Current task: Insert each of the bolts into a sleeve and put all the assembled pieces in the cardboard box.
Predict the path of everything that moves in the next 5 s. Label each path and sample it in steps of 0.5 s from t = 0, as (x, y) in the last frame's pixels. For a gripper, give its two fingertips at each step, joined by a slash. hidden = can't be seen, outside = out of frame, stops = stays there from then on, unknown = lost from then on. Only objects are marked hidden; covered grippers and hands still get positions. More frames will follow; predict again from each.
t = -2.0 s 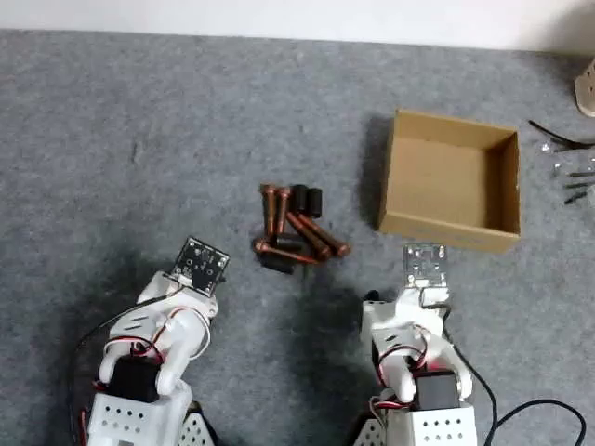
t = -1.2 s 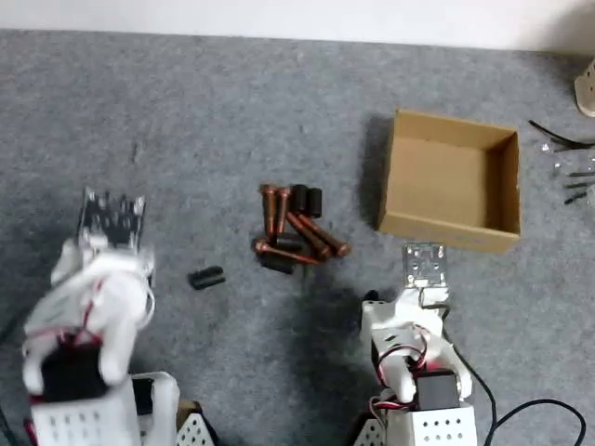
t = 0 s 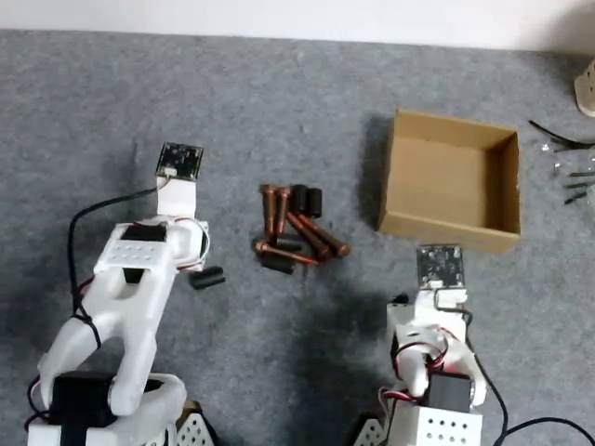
right gripper: (398, 297)/(405, 296) (368, 243)/(377, 241) (307, 201)/(323, 197) (298, 201)/(322, 197) (304, 201)/(330, 198) (303, 203)/(329, 199) (302, 203)/(328, 199) (301, 204)/(326, 202) (309, 208)/(329, 206) (314, 216)/(334, 213) (327, 230)/(347, 226)

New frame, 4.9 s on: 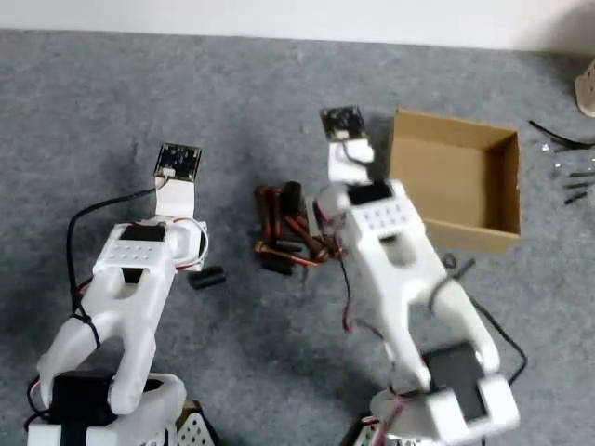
black sleeve: hidden (342, 254) (349, 259) (363, 264) (368, 266) stops
left gripper: (176, 230)/(185, 231) (178, 231)/(190, 233) (174, 227)/(195, 230) (163, 213)/(192, 217) (162, 187)/(196, 192) (224, 190)/(255, 197) (243, 194)/(271, 201) (255, 199)/(281, 204) (256, 202)/(280, 206) (252, 201)/(276, 206) (249, 201)/(272, 205)
right gripper: (326, 227)/(346, 223) (330, 245)/(351, 240) (339, 255)/(362, 251) (351, 260)/(376, 256) (357, 261)/(381, 257) stops

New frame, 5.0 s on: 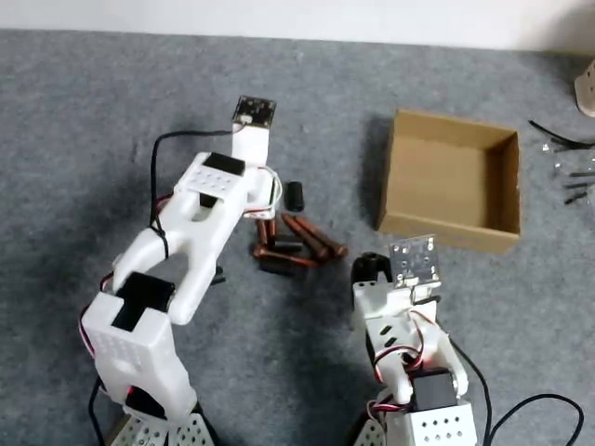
black sleeve: (368, 266) (368, 266) (368, 266) (368, 266) (368, 266) (368, 266) (368, 266) (368, 266) (368, 265) (361, 253) (346, 249)
copper bolt: (260, 214) (254, 215) (254, 215) (250, 216) (251, 216) (252, 216) (252, 217) (251, 218) (244, 219) (237, 209) (225, 199)
left gripper: (249, 201)/(272, 205) (247, 203)/(268, 205) (246, 203)/(268, 205) (237, 202)/(257, 205) (227, 201)/(249, 204) (236, 202)/(258, 206) (240, 203)/(261, 207) (242, 204)/(261, 207) (243, 204)/(254, 207) (234, 201)/(245, 204) (219, 195)/(231, 198)
right gripper: (357, 261)/(381, 257) (357, 261)/(381, 257) (357, 261)/(381, 257) (357, 261)/(381, 257) (357, 261)/(381, 257) (357, 261)/(381, 257) (357, 261)/(381, 257) (357, 261)/(381, 257) (357, 260)/(381, 256) (351, 246)/(374, 241) (335, 242)/(357, 236)

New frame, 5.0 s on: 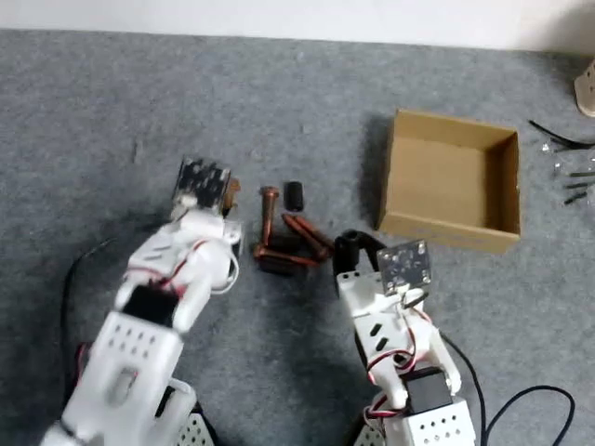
black sleeve: (349, 248) (302, 269) (291, 256) (291, 254) (293, 254) (294, 254) (295, 256) (296, 257) (302, 257) (306, 257) (330, 250)
copper bolt: (226, 200) (210, 187) (208, 182) (239, 191) (263, 205) (278, 217) (284, 231) (290, 244) (300, 251) (306, 253) (329, 246)
left gripper: (220, 195)/(232, 199) (203, 187)/(220, 186) (200, 181)/(219, 179) (233, 193)/(251, 190) (255, 202)/(271, 203) (267, 212)/(282, 213) (275, 227)/(291, 227) (282, 241)/(299, 241) (278, 244)/(313, 250) (244, 232)/(296, 229) (206, 217)/(245, 207)
right gripper: (338, 241)/(360, 234) (290, 267)/(311, 256) (280, 252)/(300, 242) (280, 251)/(300, 240) (281, 251)/(302, 240) (282, 251)/(303, 240) (284, 254)/(305, 243) (285, 257)/(307, 246) (291, 253)/(312, 240) (293, 251)/(315, 238) (319, 238)/(343, 227)

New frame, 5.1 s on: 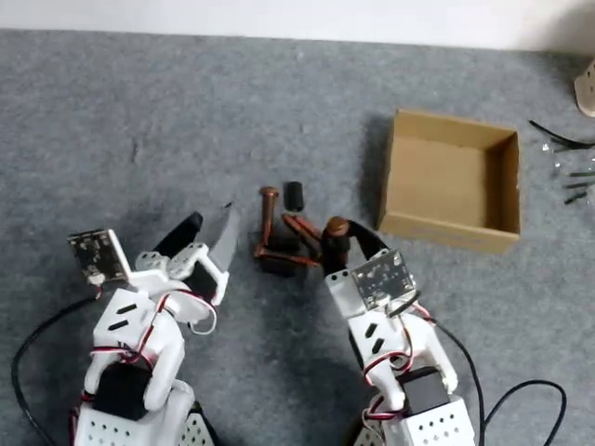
black sleeve: (336, 248) (358, 242) (377, 240) (392, 218) (421, 198) (426, 191) (410, 185) (400, 173) stops
copper bolt: (335, 244) (358, 239) (377, 236) (393, 215) (420, 197) (425, 190) (411, 183) (401, 171) stops
left gripper: (199, 215)/(233, 203) (200, 220)/(217, 217) (202, 224)/(208, 226) (205, 226)/(210, 227) (205, 225)/(210, 227) (205, 225)/(210, 227) (205, 224)/(210, 226) (198, 223)/(204, 225) (182, 222)/(188, 224) (157, 222)/(164, 223) (157, 219)/(164, 221)
right gripper: (325, 235)/(350, 224) (349, 228)/(373, 220) (368, 225)/(393, 220) (384, 206)/(407, 206) (414, 189)/(433, 199) (423, 182)/(441, 198) (407, 185)/(432, 202) (369, 202)/(396, 209) (310, 230)/(337, 223) (278, 213)/(306, 203) (281, 205)/(306, 198)

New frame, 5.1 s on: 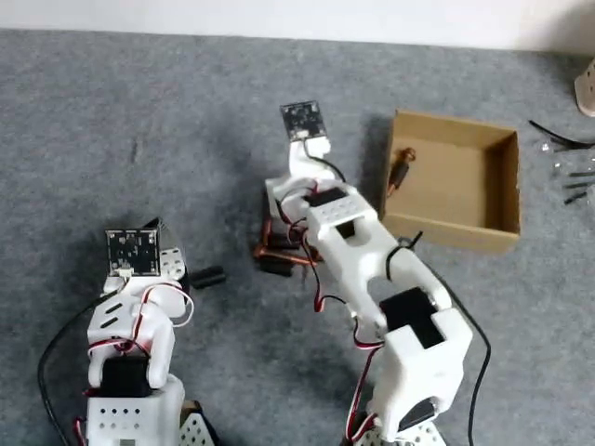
black sleeve: hidden hidden hidden hidden (311, 202) (335, 233) (348, 241) stops
left gripper: (157, 218)/(164, 220) (157, 218)/(164, 220) (157, 218)/(164, 220) (157, 218)/(164, 220) (158, 218)/(165, 220) (190, 218)/(205, 219) (229, 217)/(249, 223) (257, 218)/(281, 229) (265, 215)/(287, 225) (259, 208)/(283, 218) (259, 205)/(283, 214)
right gripper: (282, 203)/(306, 197) (284, 205)/(304, 200) (288, 206)/(308, 201) (293, 207)/(312, 203) (302, 212)/(323, 207) (326, 241)/(347, 236) (337, 248)/(359, 242) stops

